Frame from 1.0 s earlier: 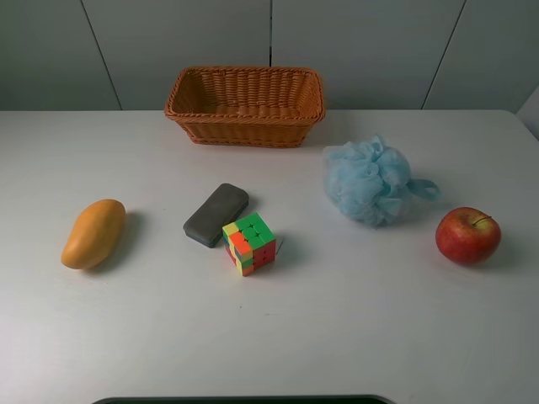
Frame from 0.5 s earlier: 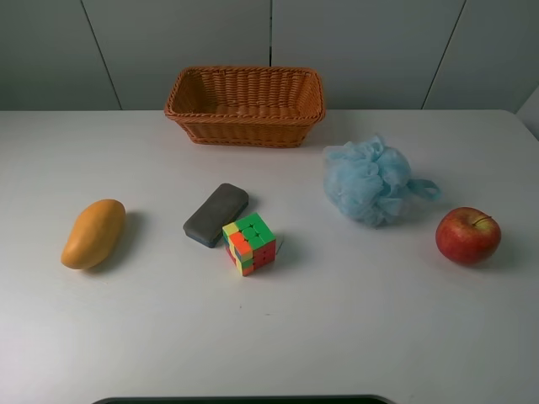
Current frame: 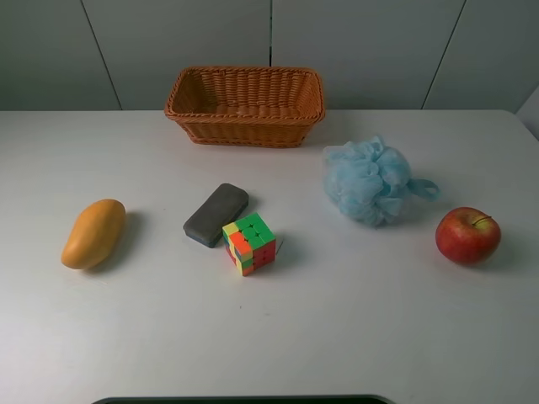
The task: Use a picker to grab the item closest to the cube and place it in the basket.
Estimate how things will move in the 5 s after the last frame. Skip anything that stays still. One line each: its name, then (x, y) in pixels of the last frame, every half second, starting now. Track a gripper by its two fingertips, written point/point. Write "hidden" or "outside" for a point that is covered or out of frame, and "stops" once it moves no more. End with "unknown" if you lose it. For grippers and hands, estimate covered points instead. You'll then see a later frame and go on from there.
dark grey board eraser: (216, 215) (216, 215) (216, 215) (216, 215) (216, 215) (216, 215) (216, 215) (215, 214) (214, 213) (216, 204) (223, 147)
black robot gripper: outside outside (84, 73)/(146, 77) (168, 164)/(215, 177) (187, 187)/(229, 201) (190, 199)/(232, 214) (190, 204)/(232, 220) (192, 209)/(230, 224) (197, 211)/(226, 222) (199, 202)/(227, 213) (204, 145)/(233, 157)

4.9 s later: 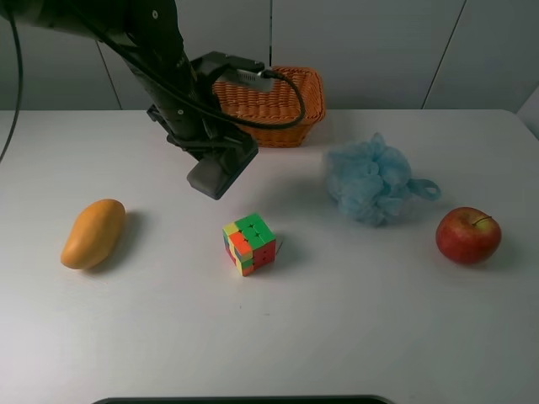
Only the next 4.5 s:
dark grey board eraser: (222, 165) (229, 55) (233, 69) (234, 90) (235, 110) stops
black robot gripper: (203, 162)/(232, 174) (208, 56)/(238, 66) (216, 72)/(244, 80) (212, 74)/(246, 84) (209, 75)/(248, 88) outside outside outside outside outside

